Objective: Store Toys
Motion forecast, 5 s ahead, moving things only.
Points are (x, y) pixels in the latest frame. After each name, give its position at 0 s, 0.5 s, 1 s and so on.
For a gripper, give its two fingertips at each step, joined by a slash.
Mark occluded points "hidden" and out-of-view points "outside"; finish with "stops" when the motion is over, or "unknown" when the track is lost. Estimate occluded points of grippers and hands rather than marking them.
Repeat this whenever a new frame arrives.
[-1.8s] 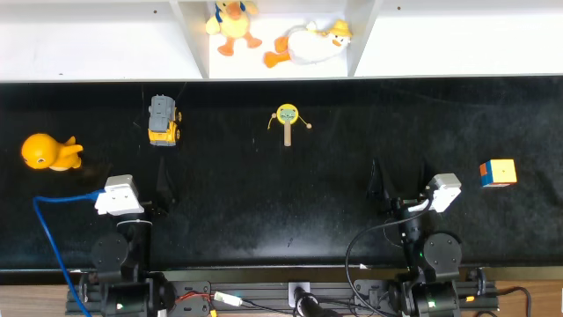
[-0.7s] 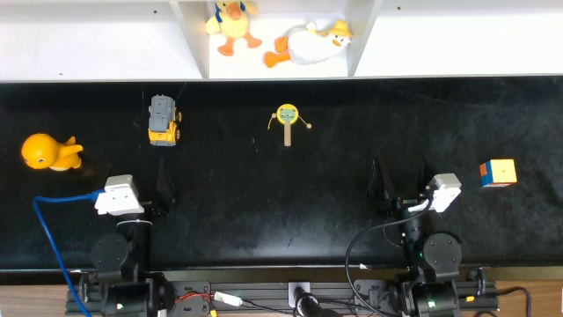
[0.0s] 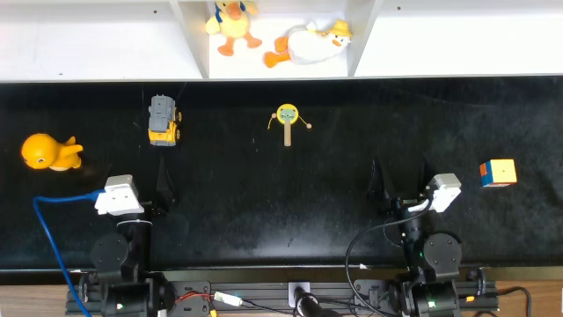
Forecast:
orange dinosaur toy: (51, 152) (51, 152) (51, 152) (51, 152) (51, 152) (51, 152) (51, 152) (51, 152) (49, 148) (47, 144) (50, 96)
robot's left gripper: (116, 165)/(162, 160) (85, 168)/(138, 158) (24, 169)/(86, 144) (1, 172)/(54, 146) outside/(42, 144) (5, 172)/(51, 152) (12, 171)/(55, 152) (29, 157)/(72, 146) (31, 158)/(62, 151) (39, 155)/(52, 152) (28, 92)/(38, 91)

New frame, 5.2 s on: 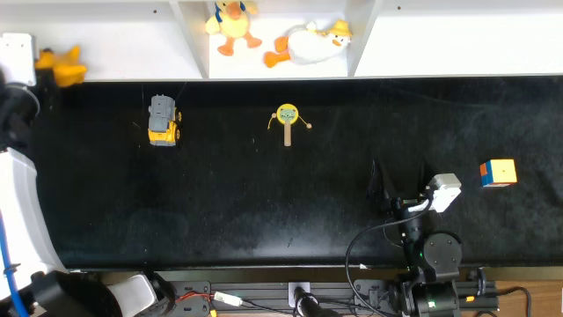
orange dinosaur toy: (52, 64) (57, 55) (61, 49) stops
robot's left gripper: (42, 70)/(50, 70) (56, 61)/(62, 61) (54, 61)/(60, 60) (52, 52)/(57, 51) (58, 47)/(66, 45) (50, 48)/(67, 44) (43, 50)/(79, 41) (39, 55)/(87, 44) (34, 61)/(84, 49) (36, 86)/(90, 73) (121, 128)/(167, 127)

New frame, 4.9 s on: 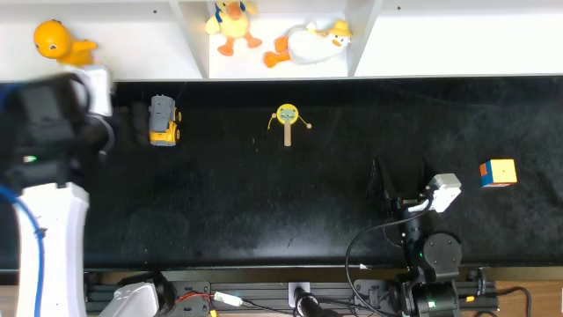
grey and yellow toy truck: (164, 121) (164, 121) (167, 108) (167, 108) (167, 108) (167, 109) (167, 110) (163, 112) (159, 109) (166, 86) (164, 66)
robot's left gripper: (104, 119)/(152, 116) (147, 136)/(189, 139) (158, 131)/(187, 133) (148, 137)/(189, 140) (137, 105)/(180, 107) (145, 102)/(186, 104) (157, 105)/(179, 106) (157, 108)/(177, 109) (144, 109)/(166, 109) (153, 81)/(174, 79) (149, 61)/(171, 60)

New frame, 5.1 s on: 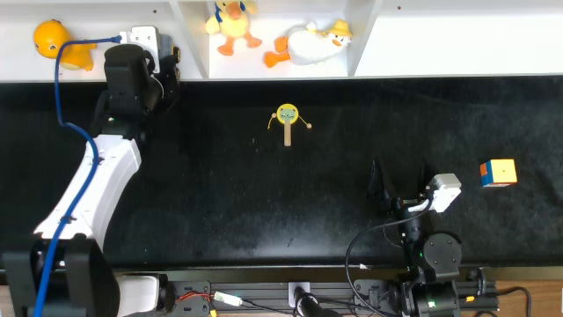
robot's left gripper: (149, 60)/(171, 59) (148, 55)/(170, 54) (150, 54)/(171, 53) (144, 52)/(176, 50) (135, 59)/(180, 57) (117, 105)/(167, 100) (104, 164)/(157, 158) (106, 191)/(159, 185) (101, 187)/(156, 183) (132, 165)/(179, 167) (151, 161)/(194, 165)

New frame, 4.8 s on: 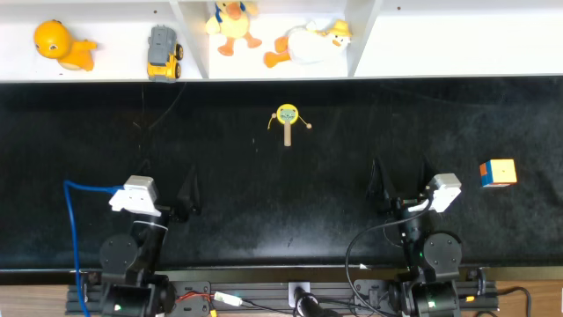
robot's right gripper: (377, 160)/(418, 158) (377, 160)/(418, 158) (377, 160)/(418, 158) (376, 160)/(418, 158) (364, 165)/(394, 160) (359, 155)/(402, 148) (318, 118)/(364, 98) (266, 147)/(306, 130) (268, 150)/(309, 147) (265, 146)/(303, 145) (273, 141)/(297, 138)

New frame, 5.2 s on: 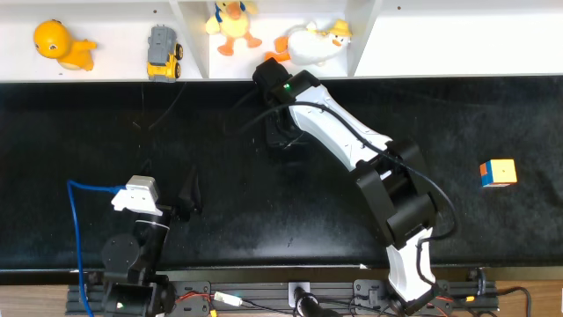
yellow rattle drum: hidden hidden (287, 141) hidden (390, 147) (402, 100) (415, 53) (411, 35) (398, 37) (391, 34) (391, 34)
robot's right gripper: (278, 142)/(295, 139) (285, 143)/(285, 143) (288, 165)/(288, 165) (312, 172)/(312, 172) (387, 166)/(387, 166) (417, 117)/(417, 117) (410, 73)/(411, 73) (407, 54)/(407, 54) (392, 54)/(402, 53) (376, 64)/(418, 62) (410, 105)/(457, 122)

